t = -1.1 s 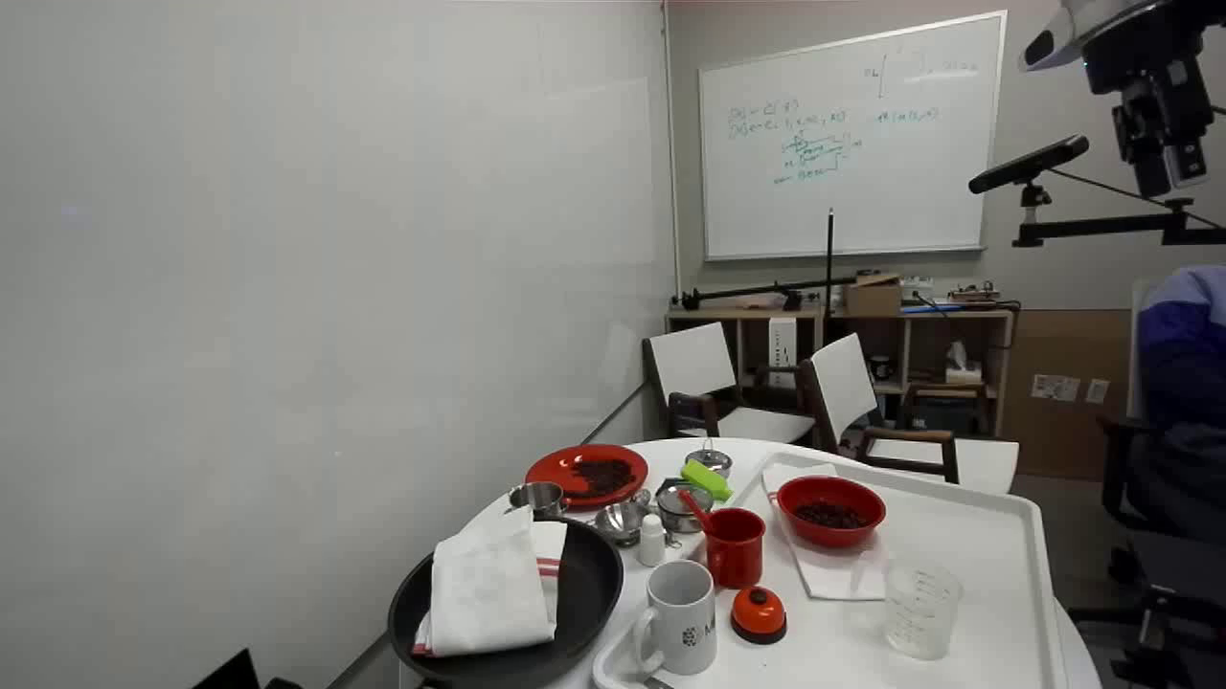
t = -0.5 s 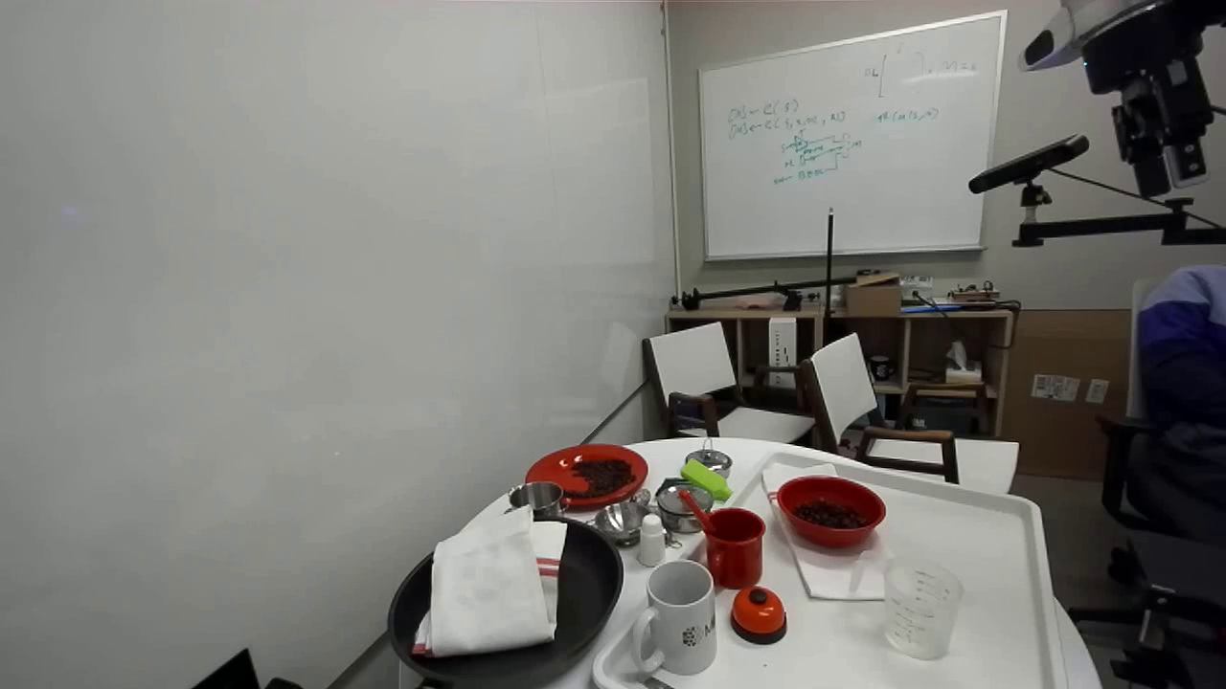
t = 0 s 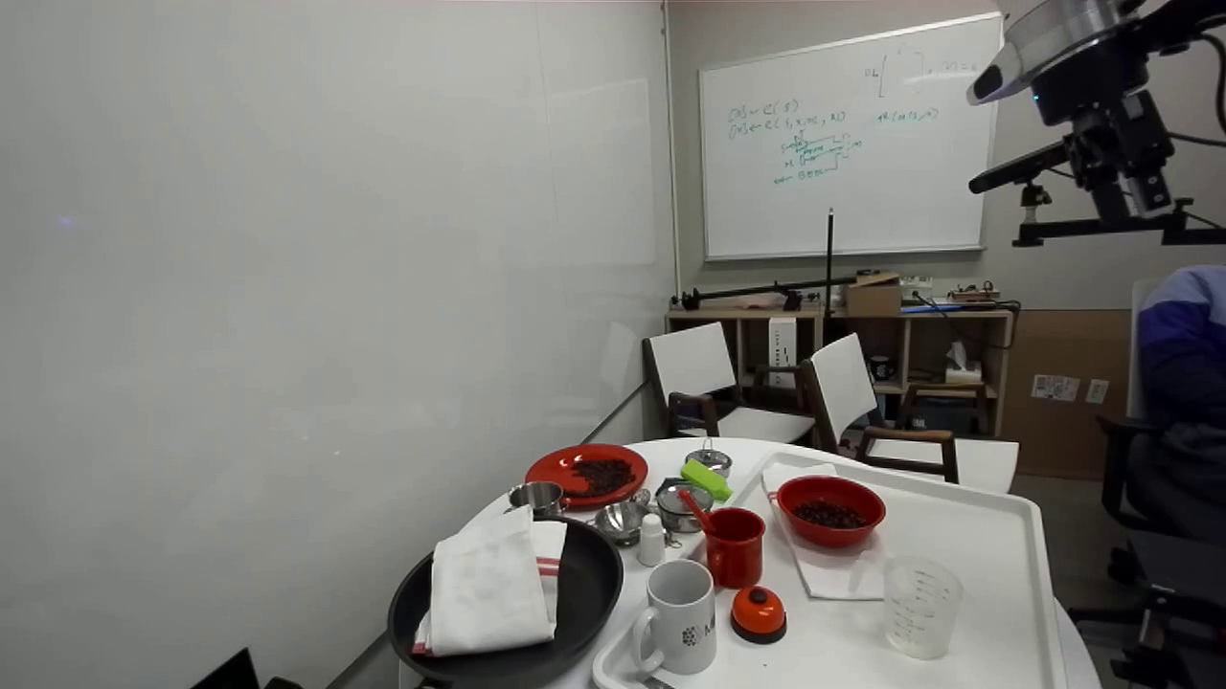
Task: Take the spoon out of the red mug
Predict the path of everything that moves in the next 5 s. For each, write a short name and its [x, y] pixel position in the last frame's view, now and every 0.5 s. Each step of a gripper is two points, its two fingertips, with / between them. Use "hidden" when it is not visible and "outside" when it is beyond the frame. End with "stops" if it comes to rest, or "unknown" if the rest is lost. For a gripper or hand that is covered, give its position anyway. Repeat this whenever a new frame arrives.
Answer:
gripper: [1114, 222]/[1152, 219] [1022, 286]/[1063, 298] [927, 318]/[952, 344] [847, 340]/[840, 385] [837, 381]/[820, 433] [795, 408]/[783, 460] [762, 411]/[756, 460] [728, 432]/[724, 480] [716, 451]/[714, 500] [711, 462]/[709, 510] [706, 473]/[705, 520]

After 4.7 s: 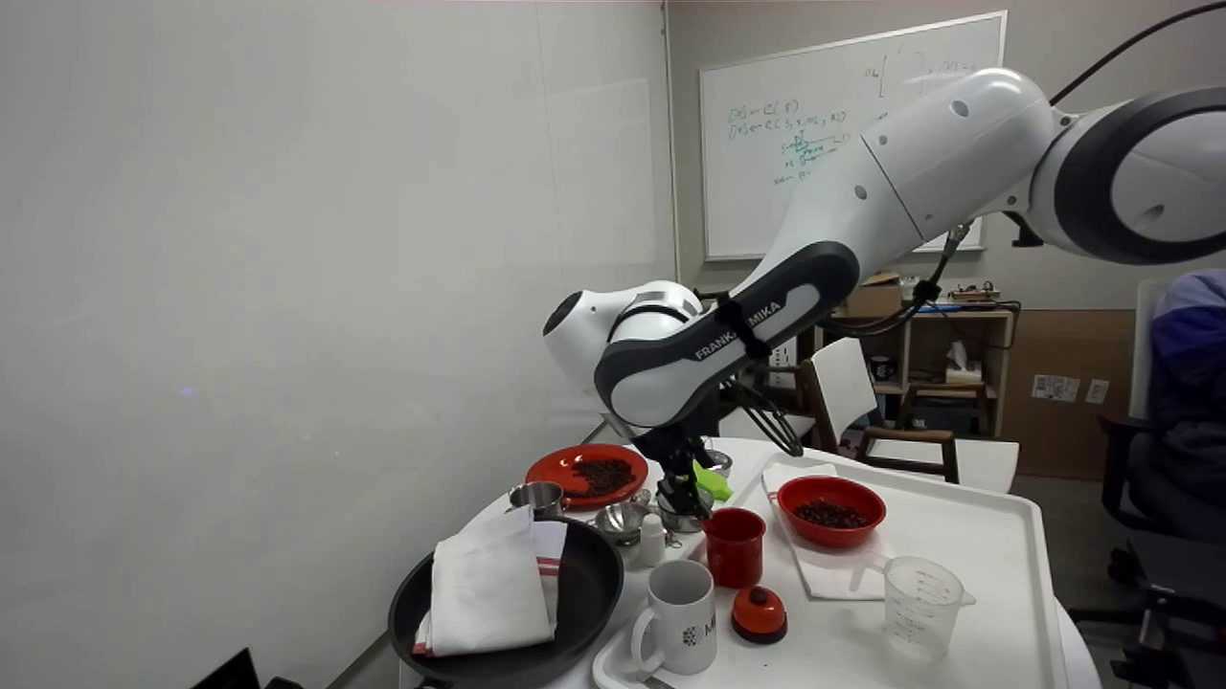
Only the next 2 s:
gripper: [710, 466]/[708, 514] [706, 480]/[705, 518] [705, 496]/[704, 505] [713, 499]/[713, 520] [731, 473]/[734, 511]

